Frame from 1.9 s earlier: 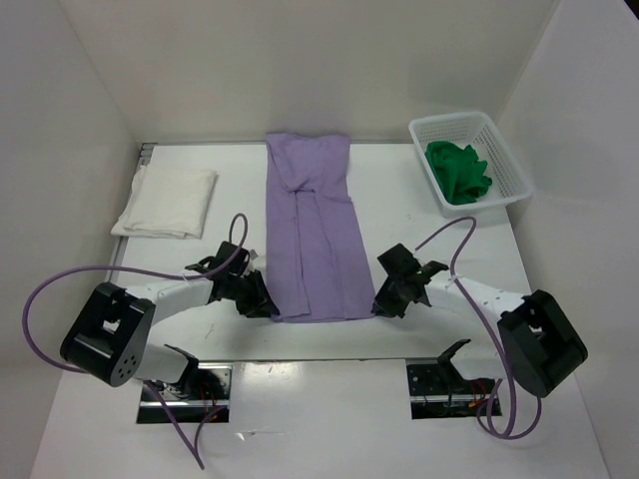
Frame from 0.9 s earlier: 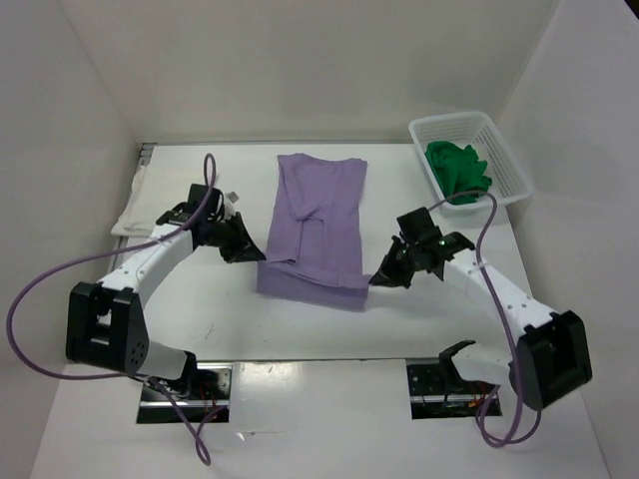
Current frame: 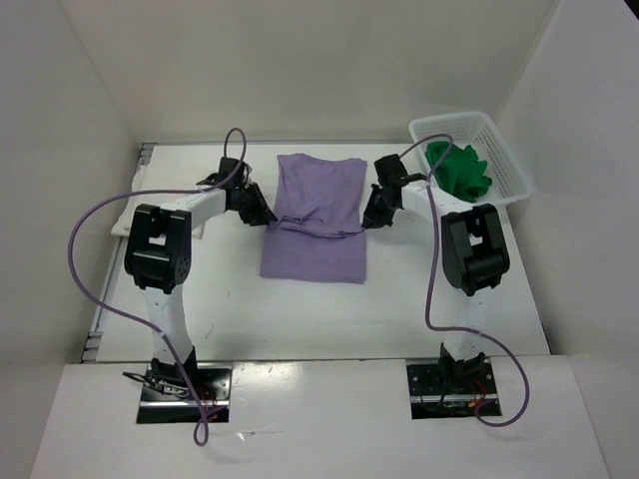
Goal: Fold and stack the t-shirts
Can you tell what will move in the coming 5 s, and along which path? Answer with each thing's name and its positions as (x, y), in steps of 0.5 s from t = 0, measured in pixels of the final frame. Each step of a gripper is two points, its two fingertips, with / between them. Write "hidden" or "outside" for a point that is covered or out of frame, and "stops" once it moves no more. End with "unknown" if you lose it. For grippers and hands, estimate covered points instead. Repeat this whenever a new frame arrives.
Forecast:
purple t-shirt: (316, 220) (316, 220) (317, 220) (318, 220) (318, 220) (316, 221) (315, 230) (312, 246) (312, 241) (313, 224) (313, 218)
robot's left gripper: (271, 222)/(276, 219) (279, 222)/(287, 218) (283, 272)/(289, 269) (279, 273)/(286, 268) (265, 266)/(274, 260) (260, 279)/(267, 274) (266, 275)/(266, 275) (253, 280)/(253, 280) (266, 211)/(266, 211) (253, 203)/(254, 202) (280, 191)/(285, 188)
robot's right gripper: (364, 225)/(365, 226) (351, 213)/(351, 213) (309, 250)/(309, 250) (316, 184)/(316, 184) (347, 248)/(347, 248) (354, 278)/(364, 283) (358, 281)/(358, 281) (366, 303)/(366, 303) (363, 206)/(363, 206) (349, 180)/(349, 180) (345, 192)/(345, 192)

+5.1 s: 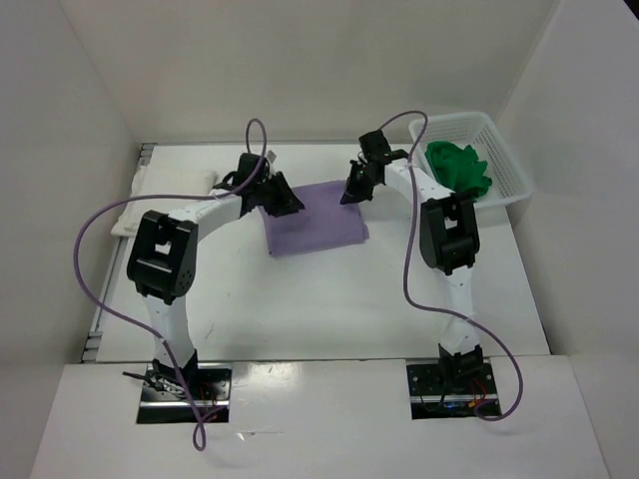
purple t-shirt: (313, 218) (306, 227) (305, 228) (312, 215) (263, 193) (161, 192) (147, 203) stops
green t-shirt: (458, 173) (458, 173) (458, 173) (458, 173) (458, 173) (458, 173) (458, 173) (458, 173) (458, 173) (462, 162) (393, 146)
robot's left gripper: (297, 209)/(302, 206) (274, 252)/(285, 246) (248, 240)/(262, 229) (287, 225)/(288, 224) (264, 139)/(264, 139) (164, 241)/(166, 212) (160, 203)/(166, 174) (315, 245)/(336, 236) (312, 268)/(333, 265) (302, 259)/(316, 255) (242, 217)/(253, 204)
robot's right gripper: (342, 201)/(342, 201) (324, 192)/(324, 192) (325, 169)/(338, 175) (341, 183)/(355, 188) (370, 211)/(383, 218) (360, 219)/(372, 226) (358, 222)/(374, 231) (396, 170)/(397, 171) (449, 167)/(466, 182) (458, 143)/(458, 143) outside

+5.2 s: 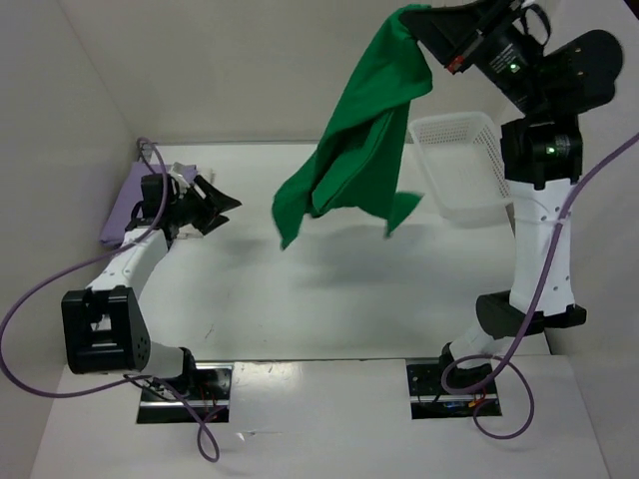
green t-shirt: (361, 140) (313, 238) (348, 163) (372, 149) (354, 232) (341, 261) (340, 261) (341, 261) (342, 259) (356, 213) (370, 166)
robot's left gripper: (229, 217)/(240, 203) (215, 229)/(229, 216) (236, 225)/(250, 215) (233, 217)/(246, 206) (207, 210)/(221, 196) (254, 225)/(276, 217) (286, 249)/(309, 248) (305, 253)/(320, 252) (303, 229)/(303, 229) (222, 139)/(222, 139) (164, 58)/(164, 58)
robot's right gripper: (399, 13)/(399, 13) (367, 170)/(367, 170) (319, 79)/(319, 79) (404, 11)/(404, 11) (253, 237)/(268, 239) (386, 214)/(392, 219) (411, 248)/(427, 261) (429, 255)/(441, 267) (418, 243)/(418, 243) (422, 111)/(422, 111) (482, 52)/(482, 52)

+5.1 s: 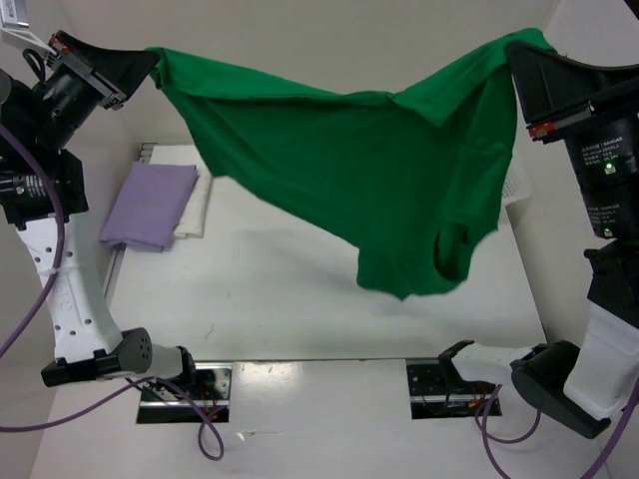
green t-shirt: (373, 156) (315, 209) (307, 215) (310, 212) (310, 212) (310, 212) (310, 212) (310, 212) (313, 200) (315, 174) (310, 137)
robot's left gripper: (156, 51)/(156, 51) (212, 145)/(212, 145) (216, 154)/(228, 136) (202, 262)/(211, 248) (197, 280)/(201, 270) (196, 271)/(198, 264) (199, 267)/(199, 267) (203, 263)/(203, 263) (208, 259)/(208, 259) (168, 91)/(168, 91) (133, 71)/(133, 71)
robot's right gripper: (501, 36)/(501, 36) (376, 90)/(376, 90) (380, 110)/(390, 117) (391, 251)/(396, 256) (398, 267)/(407, 275) (400, 281)/(408, 290) (396, 286)/(403, 295) (387, 286)/(393, 293) (392, 289)/(392, 289) (463, 80)/(463, 80) outside

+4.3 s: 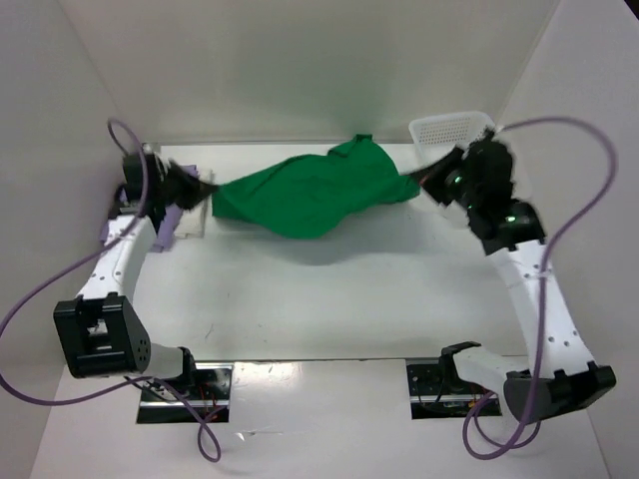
green t-shirt: (316, 189) (312, 152) (308, 116) (304, 87) (305, 154) (317, 228) (316, 230) (316, 223) stops
robot's left gripper: (216, 186)/(216, 186) (118, 50)/(118, 50) (170, 110)/(170, 110) (151, 42)/(151, 42) (189, 163)/(189, 163) (201, 248)/(201, 248) (200, 263)/(200, 263) (199, 253)/(199, 253) (203, 234)/(203, 234) (193, 231)/(197, 224) (210, 273)/(214, 266)
robot's right gripper: (412, 174)/(412, 174) (533, 7)/(533, 7) (402, 61)/(402, 61) (444, 3)/(444, 3) (413, 172)/(413, 172) (413, 260)/(413, 260) (408, 257)/(408, 257) (407, 216)/(407, 216) (407, 203)/(407, 203) (409, 202)/(414, 206) (415, 252)/(424, 259)

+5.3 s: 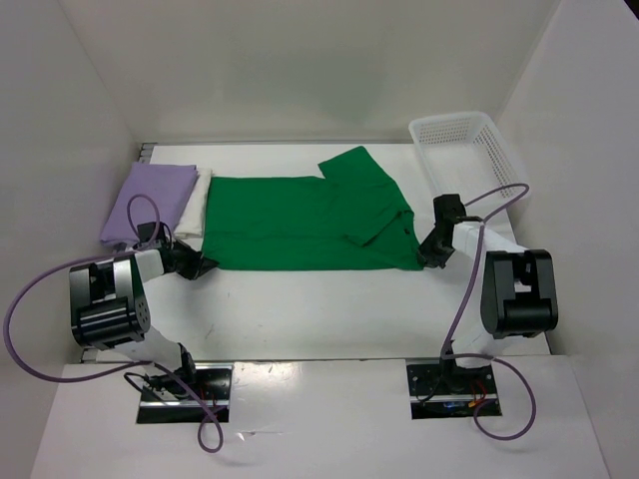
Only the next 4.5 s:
green t-shirt: (316, 219) (316, 219) (314, 223) (313, 224) (313, 224) (313, 224) (313, 224) (313, 224) (315, 228) (317, 235)
robot's left gripper: (216, 263)/(216, 263) (214, 267)/(214, 267) (203, 284)/(219, 259) (256, 255)/(257, 255) (285, 260)/(286, 260) (284, 262)/(285, 261) (283, 257)/(285, 257) (295, 255)/(296, 254) (300, 257)/(302, 257) (313, 269)/(314, 269)
robot's right gripper: (422, 262)/(423, 263) (432, 263)/(432, 263) (417, 237)/(424, 243) (370, 246)/(370, 246) (364, 248)/(364, 248) (345, 214)/(345, 214) (357, 198)/(357, 198) (355, 220)/(355, 220) (365, 232)/(365, 232) (382, 265)/(382, 265)

